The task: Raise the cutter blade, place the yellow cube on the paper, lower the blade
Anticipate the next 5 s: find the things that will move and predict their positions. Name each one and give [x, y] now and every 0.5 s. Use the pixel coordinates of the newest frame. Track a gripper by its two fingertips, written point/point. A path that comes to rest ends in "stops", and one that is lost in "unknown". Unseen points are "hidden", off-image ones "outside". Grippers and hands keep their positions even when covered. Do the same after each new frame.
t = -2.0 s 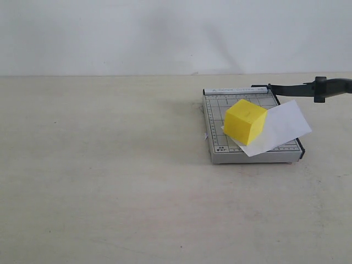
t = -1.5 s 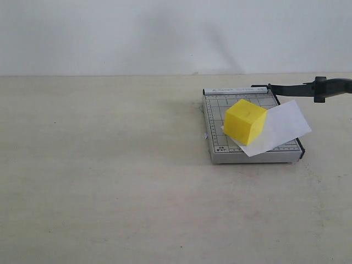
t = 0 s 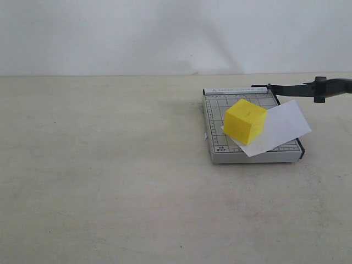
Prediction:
black cutter blade with handle: [316, 89] [316, 89] [316, 89] [316, 89] [316, 89] [316, 89] [316, 89] [316, 89] [316, 89] [314, 109] [311, 136]
robot's right gripper: outside outside outside outside outside [346, 70]/outside [350, 84]/outside outside [351, 84]/outside [343, 130]/outside [338, 174]/[349, 173]

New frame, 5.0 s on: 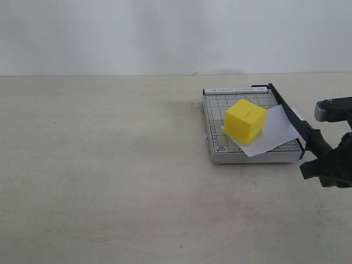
black cutter blade with handle: [311, 136] [311, 137] [311, 137] [311, 137] [311, 137] [311, 137] [311, 137] [311, 137] [311, 138] [310, 141] [309, 146]
robot's right gripper: [338, 174]/[349, 173] [351, 217]/[351, 217] [340, 169]/outside [348, 151]/outside outside outside [346, 141]/[346, 141] outside [346, 142]/[346, 142] [346, 150]/[346, 150] [349, 164]/[349, 164]

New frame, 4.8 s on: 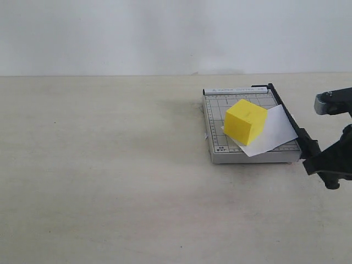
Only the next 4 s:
robot's right gripper: [347, 163]/[347, 163] outside outside outside outside outside outside outside outside

